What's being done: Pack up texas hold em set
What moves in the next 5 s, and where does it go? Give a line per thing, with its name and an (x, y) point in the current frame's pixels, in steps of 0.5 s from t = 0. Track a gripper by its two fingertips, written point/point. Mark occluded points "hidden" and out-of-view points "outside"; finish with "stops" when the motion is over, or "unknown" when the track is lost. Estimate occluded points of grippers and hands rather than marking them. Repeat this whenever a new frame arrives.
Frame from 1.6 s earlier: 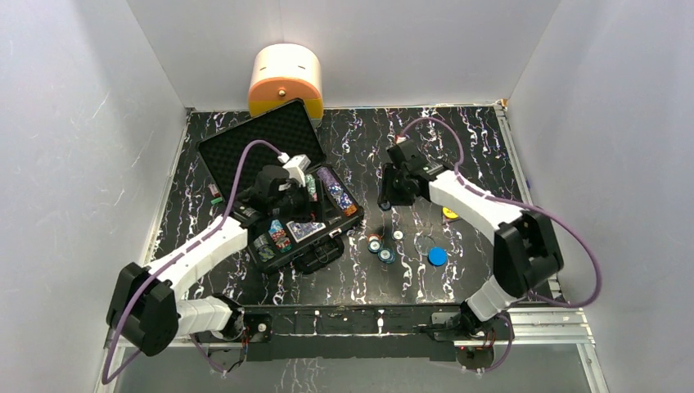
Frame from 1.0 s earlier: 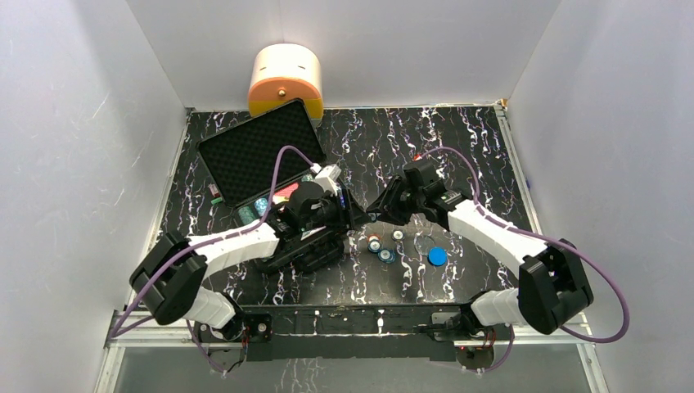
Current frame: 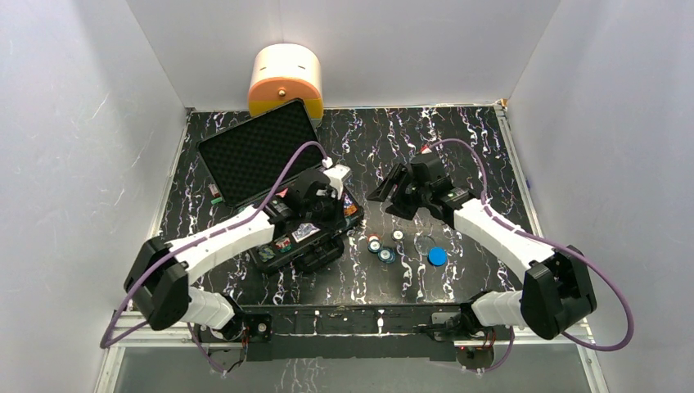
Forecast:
robot's left gripper: (347, 224)/(347, 224) (303, 246)/(303, 246) (295, 247)/(295, 247) (294, 250)/(294, 250) (288, 251)/(288, 251) (283, 242)/(286, 245) (283, 239)/(290, 243) (303, 206)/(323, 213) (302, 200)/(329, 203) (296, 194)/(325, 195) (296, 195)/(325, 196)
robot's right gripper: (370, 196)/(387, 209) (375, 200)/(392, 212) (375, 201)/(392, 213) (376, 201)/(392, 213) (376, 201)/(392, 213) (376, 201)/(392, 213) (376, 203)/(393, 214) (380, 232)/(401, 236) (366, 247)/(388, 244) (369, 248)/(383, 244) (374, 245)/(388, 241)

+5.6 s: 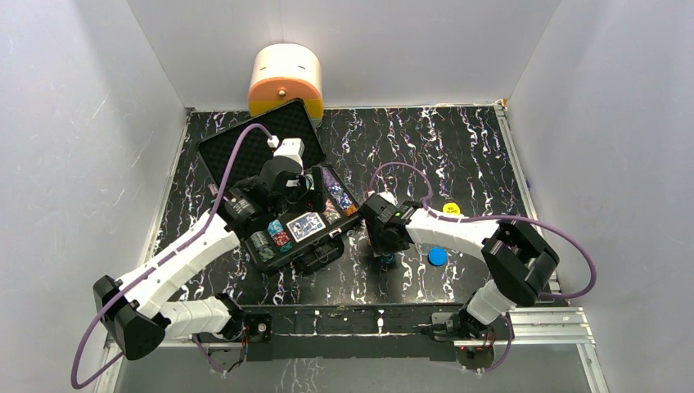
teal poker chip: (385, 256) (387, 257) (388, 258) (389, 258) (392, 259) (395, 256) (389, 242) (377, 224) (370, 220) (367, 221) hidden
teal poker chip: (386, 257) (388, 258) (389, 259) (390, 259) (394, 261) (395, 257) (389, 242) (377, 224) (370, 220) (367, 221) hidden
robot's left gripper: (297, 195)/(325, 196) (297, 197)/(326, 198) (298, 197)/(326, 199) (298, 198)/(327, 200) (298, 198)/(327, 200) (300, 204)/(328, 205) (307, 215)/(335, 216) (331, 226)/(351, 227) (355, 230)/(374, 229) (364, 220)/(370, 219) (367, 223)/(367, 223)
robot's right gripper: (379, 253)/(395, 249) (375, 255)/(398, 250) (375, 252)/(396, 249) (386, 254)/(402, 253) (382, 257)/(403, 256) (388, 257)/(403, 257) (391, 254)/(406, 255) (378, 230)/(392, 235) (368, 215)/(379, 224) (364, 211)/(373, 221) (363, 209)/(379, 222)

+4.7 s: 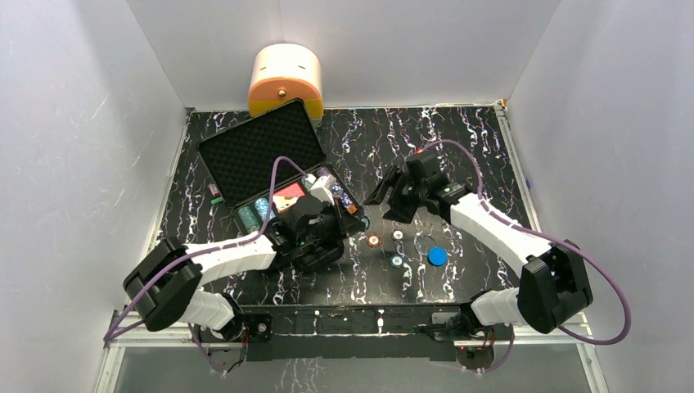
teal poker chip: (364, 223) hidden hidden hidden hidden hidden hidden (275, 228) stops
teal poker chip: (364, 223) hidden hidden hidden hidden hidden hidden (275, 229) stops
robot's left gripper: (364, 224)/(365, 224) (322, 232)/(323, 232) (291, 253)/(291, 253) (289, 250)/(290, 250) (285, 245)/(285, 245) (281, 244)/(287, 246) (287, 231)/(297, 235) (308, 202)/(330, 204) (314, 200)/(337, 203) (311, 202)/(334, 205) (316, 220)/(338, 219)
robot's right gripper: (365, 201)/(384, 215) (380, 193)/(400, 205) (380, 197)/(400, 208) (381, 200)/(401, 212) (382, 203)/(402, 214) (382, 202)/(402, 214) (389, 210)/(409, 219) (389, 240)/(412, 243) (389, 260)/(410, 260) (392, 260)/(406, 260) (390, 259)/(404, 259)

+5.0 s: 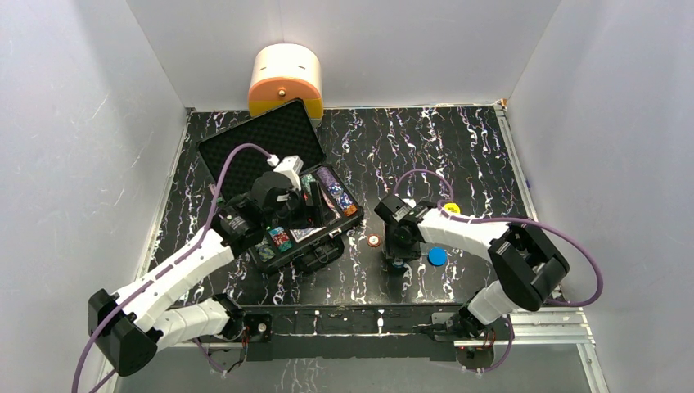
blue poker chip: (397, 261) (386, 257) (374, 244) (365, 232) hidden hidden hidden hidden hidden hidden (276, 231)
robot's left gripper: (312, 215)/(334, 214) (330, 228)/(351, 227) (345, 239)/(360, 240) (354, 231)/(362, 232) (356, 226)/(356, 226) (336, 223)/(336, 223) (298, 252)/(298, 252) (289, 251)/(289, 251) (285, 247)/(286, 248) (281, 243)/(288, 246) (294, 203)/(317, 209)
robot's right gripper: (392, 260)/(406, 259) (382, 254)/(395, 256) (369, 236)/(381, 240) (358, 224)/(369, 231) (352, 220)/(361, 228) (357, 199)/(377, 212) (362, 207)/(381, 220) (362, 210)/(381, 222) (362, 211)/(381, 223) (361, 210)/(380, 222) (372, 222)/(394, 229)

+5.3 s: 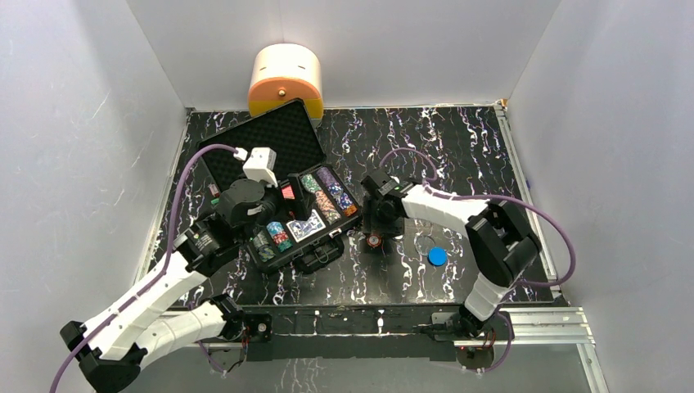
orange poker chip: (373, 241) (373, 241) (373, 241) (371, 238) (360, 232) (354, 229) (350, 227) hidden hidden hidden hidden
robot's left gripper: (284, 192)/(314, 195) (283, 193)/(313, 196) (283, 194)/(314, 196) (317, 224)/(341, 226) (340, 230)/(352, 229) (348, 227)/(351, 227) (346, 223)/(346, 223) (357, 212)/(357, 212) (354, 217)/(354, 217) (348, 210)/(348, 210) (343, 206)/(347, 211)
robot's right gripper: (367, 235)/(388, 236) (367, 238)/(384, 237) (369, 238)/(382, 237) (370, 229)/(384, 229) (352, 224)/(365, 229) (345, 221)/(355, 228) (343, 214)/(362, 225) (393, 192)/(413, 205) (396, 212)/(417, 223) (396, 214)/(417, 223) (396, 218)/(417, 227)

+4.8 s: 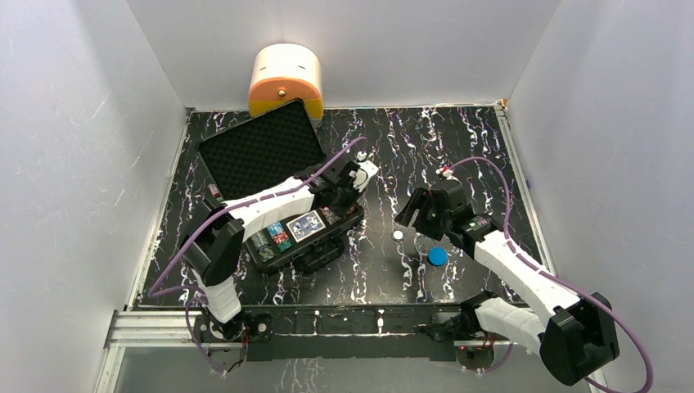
white poker chip: (398, 235) (398, 235) (398, 235) (398, 235) (398, 235) (378, 233) (352, 236) hidden hidden hidden hidden
robot's left gripper: (344, 206)/(347, 209) (343, 203)/(350, 209) (319, 191)/(338, 200) (294, 201)/(321, 206) (298, 209)/(325, 213) (311, 218)/(338, 222) (333, 224)/(353, 225) (302, 207)/(326, 203) (292, 207)/(318, 203) stops
robot's right gripper: (396, 218)/(417, 227) (397, 219)/(418, 227) (395, 225)/(418, 229) (391, 231)/(412, 232) (394, 233)/(407, 233) (394, 228)/(406, 229) (386, 222)/(400, 224) (357, 241)/(377, 237) (346, 235)/(362, 229) (356, 238)/(368, 234) (371, 252)/(389, 247)

